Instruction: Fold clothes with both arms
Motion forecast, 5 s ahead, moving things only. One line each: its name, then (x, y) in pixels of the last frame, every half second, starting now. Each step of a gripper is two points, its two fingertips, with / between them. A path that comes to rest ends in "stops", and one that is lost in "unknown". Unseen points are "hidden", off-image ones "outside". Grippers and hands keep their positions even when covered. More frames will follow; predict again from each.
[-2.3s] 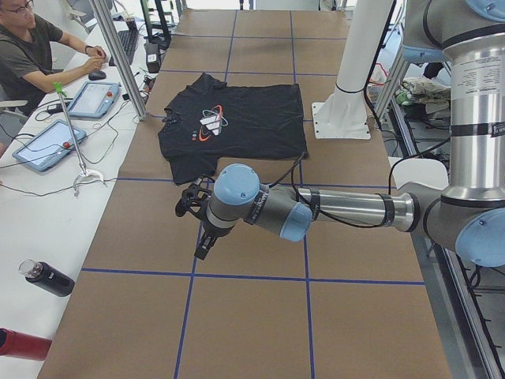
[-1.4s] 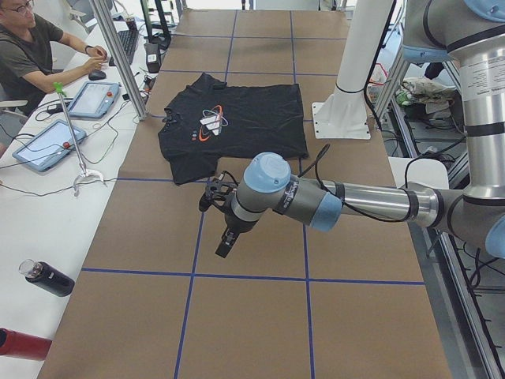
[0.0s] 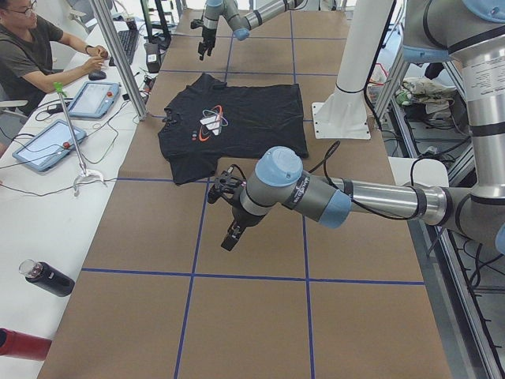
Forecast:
robot's left gripper: (225, 245)/(240, 220) (226, 243)/(240, 219) (226, 242)/(241, 218) (226, 242)/(241, 218) (227, 239)/(242, 215) (229, 236)/(243, 211) (223, 228)/(236, 203) (199, 196)/(211, 173) (177, 186)/(189, 168) (169, 190)/(179, 178) (172, 185)/(177, 175)
robot's right gripper: (203, 60)/(210, 56) (199, 74)/(205, 70) (200, 77)/(205, 74) (201, 75)/(201, 75) (199, 81)/(199, 81) (200, 93)/(200, 93) (199, 99)/(201, 97) (207, 90)/(213, 86) (228, 72)/(232, 71) (234, 65)/(238, 63) (234, 65)/(238, 63)

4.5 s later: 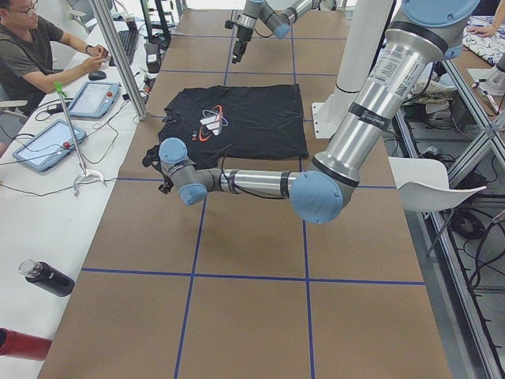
robot's left gripper: (169, 190)/(178, 178) (172, 184)/(177, 175) (172, 184)/(176, 176) (173, 184)/(177, 177) (174, 184)/(178, 178) (175, 173)/(175, 173) (185, 137)/(185, 137) (194, 117)/(194, 117) (199, 117)/(199, 111) (212, 114)/(214, 99) (217, 114)/(219, 98)
robot's right gripper: (234, 65)/(238, 63) (234, 65)/(238, 63) (234, 66)/(238, 64) (234, 66)/(238, 64) (234, 66)/(238, 64) (234, 66)/(238, 64) (233, 64)/(237, 62) (232, 63)/(237, 62) (232, 63)/(237, 62) (239, 69)/(246, 67) (267, 80)/(275, 77)

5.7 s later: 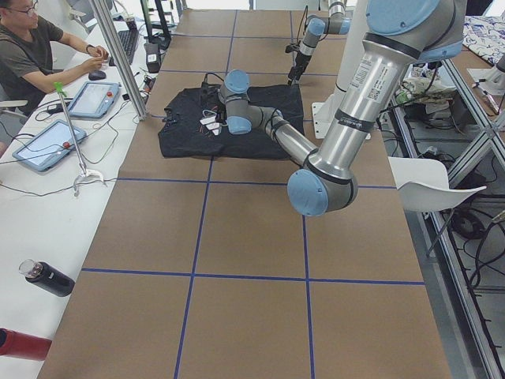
robot's left gripper: (217, 119)/(219, 103) (217, 120)/(219, 104) (218, 121)/(219, 105) (217, 122)/(219, 106) (218, 121)/(219, 105) (229, 129)/(229, 113) (269, 141)/(266, 125) (291, 144)/(291, 131) (294, 147)/(296, 136) (299, 153)/(302, 143) (300, 156)/(304, 147)
robot's right gripper: (289, 85)/(296, 81) (290, 87)/(297, 83) (291, 87)/(297, 84) (292, 87)/(295, 86) (295, 86)/(295, 86) (298, 77)/(298, 77) stops

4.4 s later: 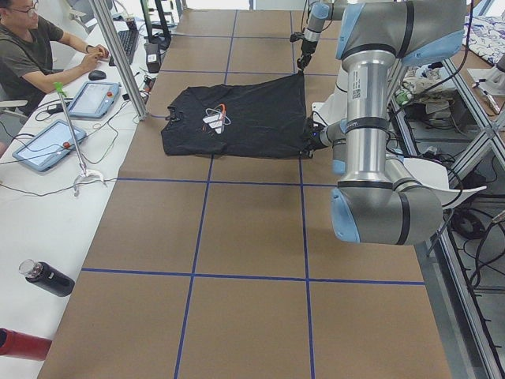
robot's left gripper: (298, 152)/(302, 141) (300, 157)/(304, 147) (301, 154)/(305, 145) (302, 155)/(305, 147) (302, 157)/(306, 149) (303, 157)/(306, 150) (304, 158)/(307, 152) (305, 154)/(305, 153) (305, 145)/(305, 145) (306, 134)/(306, 134) (308, 123)/(308, 122)
robot's right gripper: (300, 76)/(300, 76) (299, 76)/(299, 76) (299, 76)/(299, 76) (298, 76)/(298, 76) (298, 76)/(298, 76) (298, 75)/(298, 75) (297, 75)/(298, 75) (296, 75)/(297, 75) (295, 75)/(296, 75) (292, 71)/(292, 71) (290, 66)/(290, 66)

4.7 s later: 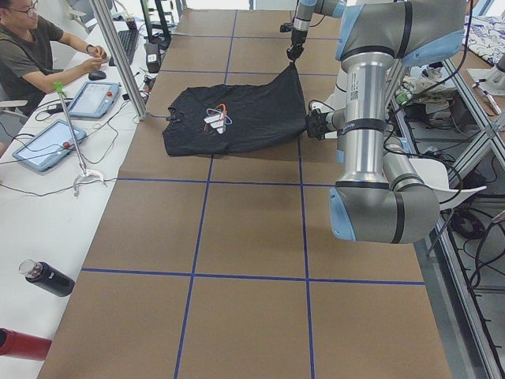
black printed T-shirt: (238, 116) (239, 115) (240, 113) (243, 111) (247, 109) (252, 107) (255, 104) (246, 108) (237, 110) (233, 109) (228, 109)
robot's left gripper: (307, 127)/(307, 127) (308, 120)/(308, 120) (306, 120)/(306, 120) (305, 110)/(304, 109) (304, 110)/(303, 110) (306, 106)/(306, 106) (314, 99)/(314, 99) (299, 87)/(299, 86) (272, 97)/(272, 96) (239, 116)/(239, 116) (211, 131)/(211, 131)
robot's right gripper: (291, 69)/(291, 69) (289, 64)/(289, 64) (289, 61)/(290, 60) (293, 54)/(294, 54) (298, 47)/(298, 47) (303, 43)/(303, 43) (304, 38)/(304, 38) (288, 37)/(288, 37) (264, 43)/(265, 43) (245, 43)/(245, 43) (226, 51)/(226, 51)

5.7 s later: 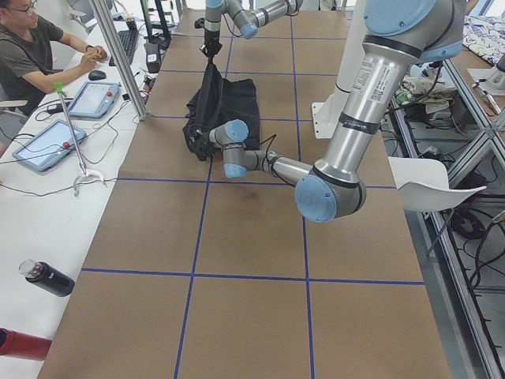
black printed T-shirt: (223, 113) (223, 117) (222, 119) (222, 120) (222, 121) (222, 121) (222, 121) (222, 122) (222, 121) (224, 119) (238, 111)
robot's left gripper: (196, 147)/(195, 147) (195, 151)/(194, 151) (193, 156)/(193, 156) (192, 158)/(192, 158) (189, 156)/(185, 150) (190, 148)/(179, 131) (190, 148)/(178, 130) (189, 148)/(178, 131) (190, 149)/(178, 131) (190, 149)/(178, 132) (192, 139)/(181, 121)
robot's right gripper: (211, 64)/(211, 64) (209, 73)/(209, 73) (207, 77)/(208, 76) (204, 79)/(208, 77) (201, 79)/(208, 77) (210, 77)/(220, 75) (235, 78)/(243, 75) (244, 83)/(251, 80) (247, 86)/(250, 84) (252, 80)/(252, 79) (277, 71)/(278, 71)

